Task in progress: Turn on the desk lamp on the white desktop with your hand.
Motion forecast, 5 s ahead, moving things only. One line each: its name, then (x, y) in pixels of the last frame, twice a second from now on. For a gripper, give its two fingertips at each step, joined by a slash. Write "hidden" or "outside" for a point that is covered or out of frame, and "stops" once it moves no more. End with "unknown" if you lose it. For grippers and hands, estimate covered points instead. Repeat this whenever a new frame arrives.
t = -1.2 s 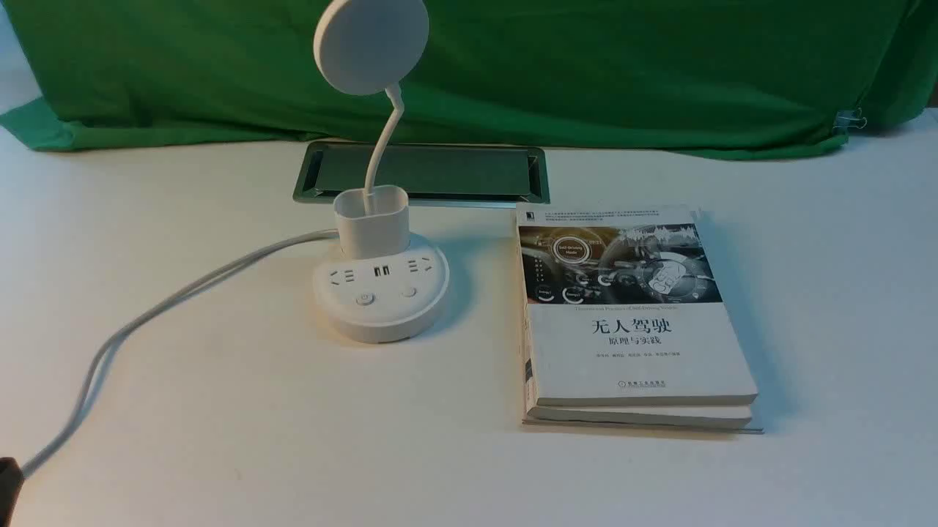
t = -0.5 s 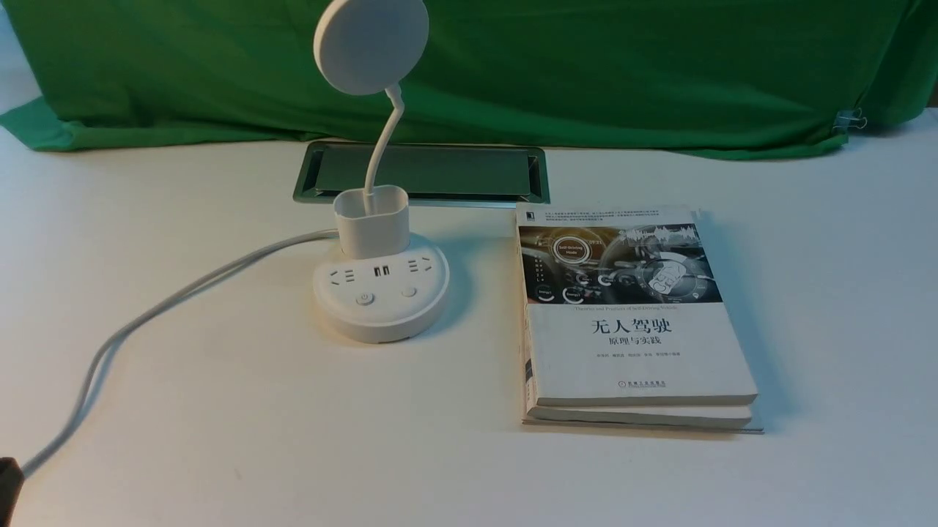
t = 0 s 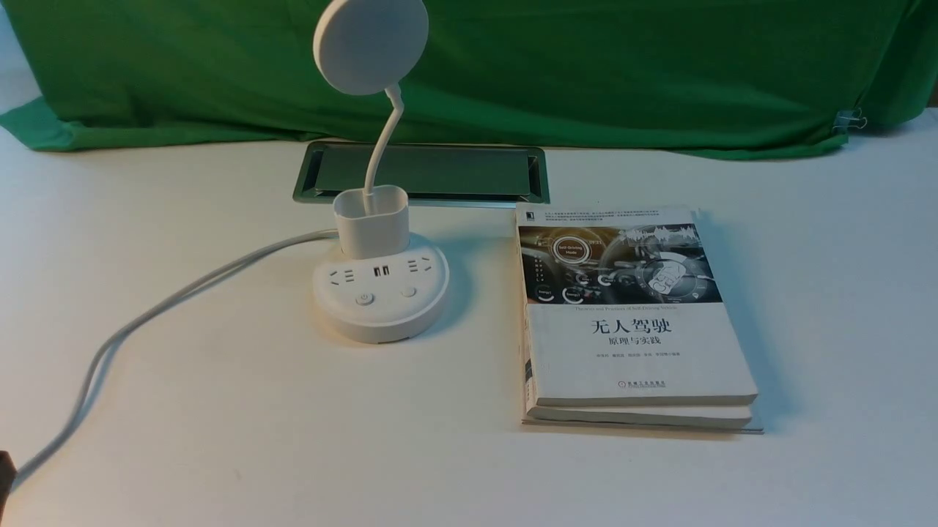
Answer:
robot's left gripper: outside outside outside (210, 332)/(211, 331) (383, 309)/(383, 309) (411, 276)/(411, 276) (413, 288)/(414, 288) (415, 295)/(415, 295) (383, 374)/(383, 374) (319, 340)/(320, 340) (180, 420)/(180, 420)

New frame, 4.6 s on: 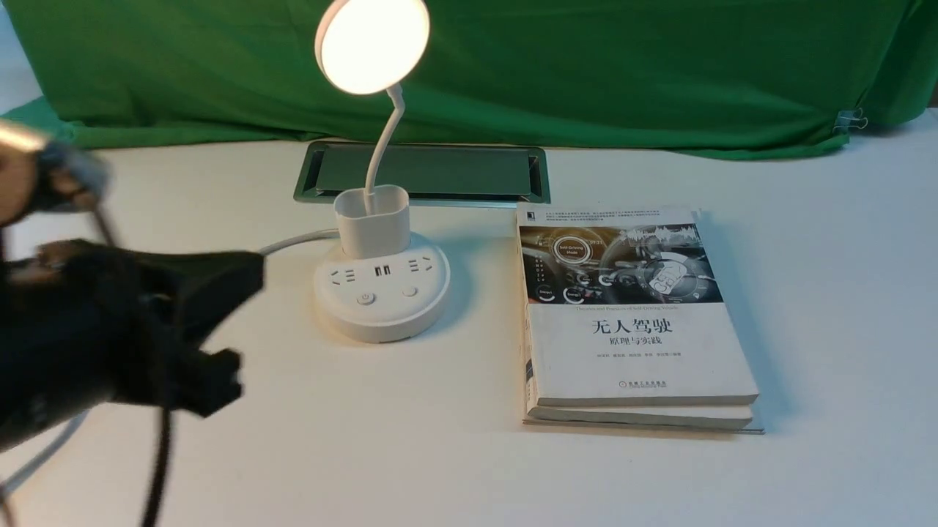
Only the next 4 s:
robot's left gripper: (253, 267)/(254, 267) (182, 449)/(183, 449) (24, 313)/(25, 313) (30, 457)/(31, 458) (38, 474)/(38, 474) stops

